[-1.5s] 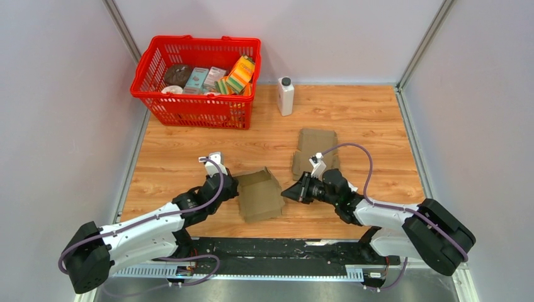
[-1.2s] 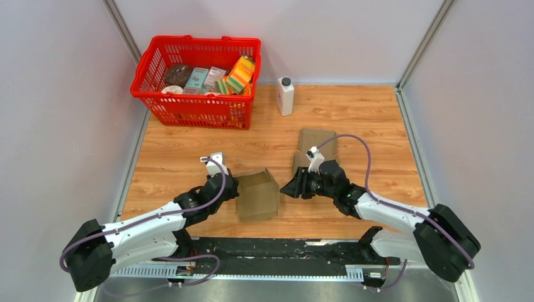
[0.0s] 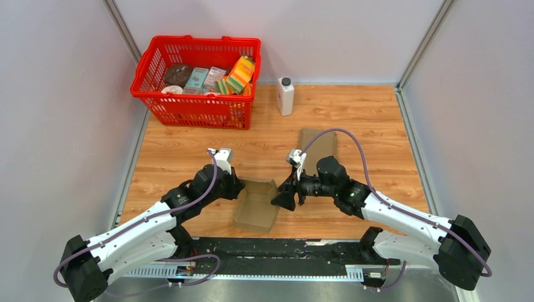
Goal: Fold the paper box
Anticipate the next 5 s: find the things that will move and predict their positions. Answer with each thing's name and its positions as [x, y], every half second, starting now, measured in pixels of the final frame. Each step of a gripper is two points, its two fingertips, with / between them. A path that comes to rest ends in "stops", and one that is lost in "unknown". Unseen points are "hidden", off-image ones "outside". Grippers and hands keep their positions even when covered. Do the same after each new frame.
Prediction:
brown paper box: [257, 204] [255, 199] [253, 194] [251, 189] [252, 187] [253, 184] stops
robot's left gripper: [243, 185]/[243, 185] [239, 181]/[239, 181] [230, 173]/[230, 173] stops
robot's right gripper: [271, 202]/[276, 190] [267, 185]/[274, 178] [266, 176]/[273, 172] [261, 176]/[270, 172] [261, 173]/[267, 170] [265, 170]/[265, 170] [261, 175]/[273, 172] [261, 153]/[273, 155] [261, 161]/[266, 162] [271, 171]/[282, 166] [266, 169]/[272, 164]

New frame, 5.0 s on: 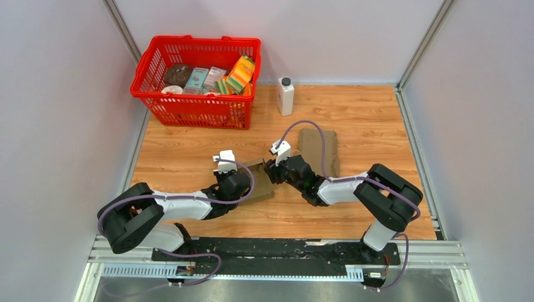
brown paper box: [254, 183] [252, 182] [251, 181] [253, 181] [255, 181] [258, 179] [269, 171] [289, 192] [275, 193] stops
robot's left gripper: [231, 171]/[231, 171] [231, 171]/[231, 171] [233, 170]/[233, 170] [232, 171]/[232, 171] [233, 175]/[233, 175] [236, 179]/[236, 179] [240, 199]/[249, 196] [222, 189]/[232, 189] [224, 195]/[234, 194] [239, 189]/[249, 189] [257, 192]/[264, 192]
robot's right gripper: [265, 168]/[271, 164] [263, 163]/[263, 163] [265, 162]/[265, 162] [263, 175]/[283, 171] [271, 187]/[286, 190] [267, 193]/[269, 193] [283, 174]/[283, 174] [301, 187]/[301, 187] [275, 182]/[286, 168] [291, 200]/[310, 194] [275, 200]/[290, 198]

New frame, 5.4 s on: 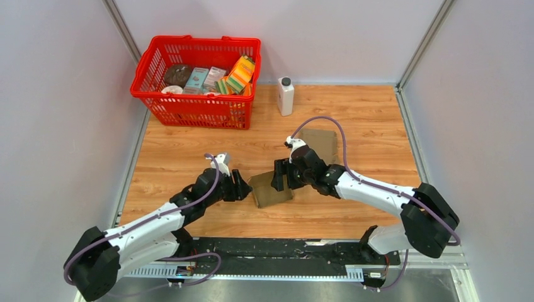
small white packet: hidden hidden [346, 189] [346, 189] [346, 189] [336, 184] [319, 181] [298, 186] [277, 190] [262, 193] [259, 187]
robot's left gripper: [241, 188]/[251, 188] [243, 180]/[251, 182] [239, 177]/[248, 179] [236, 187]/[244, 188] [236, 187]/[244, 189] [234, 188]/[242, 189] [232, 187]/[240, 187] [236, 189]/[246, 190] [243, 181]/[252, 184] [253, 177]/[257, 179] [248, 169]/[248, 169]
robot's right gripper: [273, 184]/[289, 180] [288, 184]/[305, 177] [339, 174]/[359, 187] [341, 190]/[351, 201] [345, 190]/[351, 198] [345, 192]/[345, 192] [305, 195]/[305, 195] [275, 181]/[285, 179] [285, 175]/[293, 171] [287, 172]/[288, 172] [283, 167]/[283, 167]

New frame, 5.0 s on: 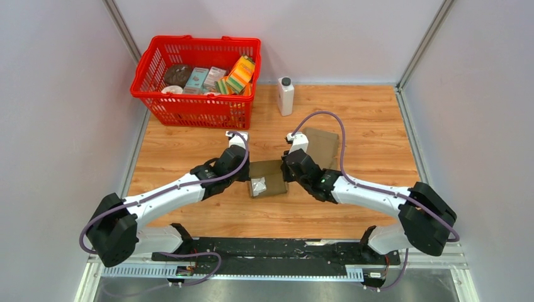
robot's left gripper: [247, 168]/[247, 168] [247, 167]/[247, 167] [251, 173]/[251, 173] [252, 176]/[252, 176] [253, 179]/[253, 179] [253, 180]/[253, 180] [252, 181]/[252, 181] [242, 192]/[251, 194] [246, 177]/[253, 177] [256, 181]/[261, 181] [256, 183]/[260, 184]
robot's right gripper: [283, 166]/[283, 166] [281, 166]/[281, 166] [285, 174]/[285, 174] [286, 181]/[292, 181] [294, 181]/[312, 186] [278, 176]/[291, 190] [275, 176]/[283, 191] [276, 183]/[283, 195] [275, 183]/[288, 190] [280, 171]/[293, 174] [276, 178]/[279, 179]

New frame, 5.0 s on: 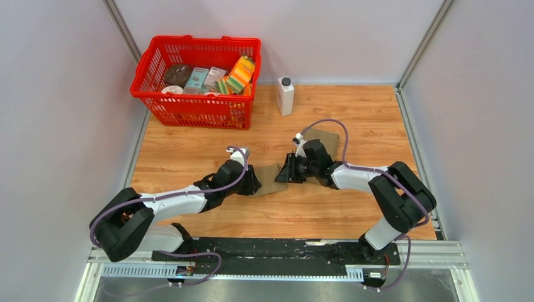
brown paper box: [268, 179] [267, 180] [267, 180] [268, 180] [269, 178] [270, 177] [270, 177] [264, 180] [259, 187] [260, 194] [265, 194]
robot's left gripper: [256, 184]/[260, 184] [242, 179]/[252, 180] [243, 185]/[252, 185] [243, 185]/[255, 183] [249, 183]/[261, 180] [251, 183]/[261, 178] [258, 180]/[262, 178] [253, 183]/[256, 180] [246, 191]/[248, 188] [246, 198]/[248, 195] [234, 195]/[242, 189]
robot's right gripper: [276, 179]/[279, 179] [276, 178]/[282, 178] [280, 175]/[288, 175] [286, 174]/[289, 174] [285, 174]/[288, 174] [287, 173]/[289, 173] [287, 172]/[289, 173] [273, 186]/[292, 178] [263, 210]/[274, 190] [259, 204]/[263, 194] [264, 203]/[266, 199]

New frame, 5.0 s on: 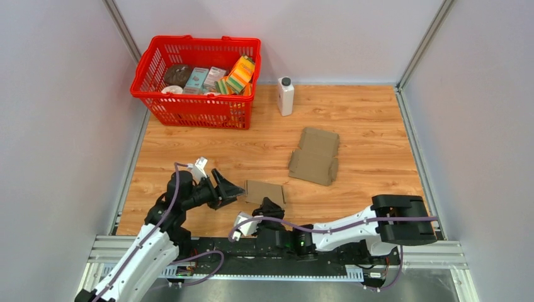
brown paper box: [265, 194] hidden [270, 189] [270, 191] [270, 191] [270, 191] [270, 191] [271, 191] [273, 194] [274, 198] [274, 201]
robot's left gripper: [236, 197]/[244, 190] [221, 192]/[230, 190] [236, 187]/[243, 187] [245, 174]/[252, 176] [251, 172]/[256, 173] [255, 174]/[256, 175] [255, 175]/[255, 175] [254, 178]/[254, 178] [254, 181]/[254, 181] [258, 185]/[258, 185] [258, 187]/[258, 187]
robot's right gripper: [263, 203]/[265, 199] [268, 193]/[271, 189] [266, 199]/[272, 190] [269, 196]/[272, 191] [269, 196]/[271, 192] [268, 196]/[271, 192] [268, 196]/[271, 192] [269, 196]/[273, 190] [269, 197]/[274, 190] [268, 193]/[280, 182] [283, 198]/[301, 191]

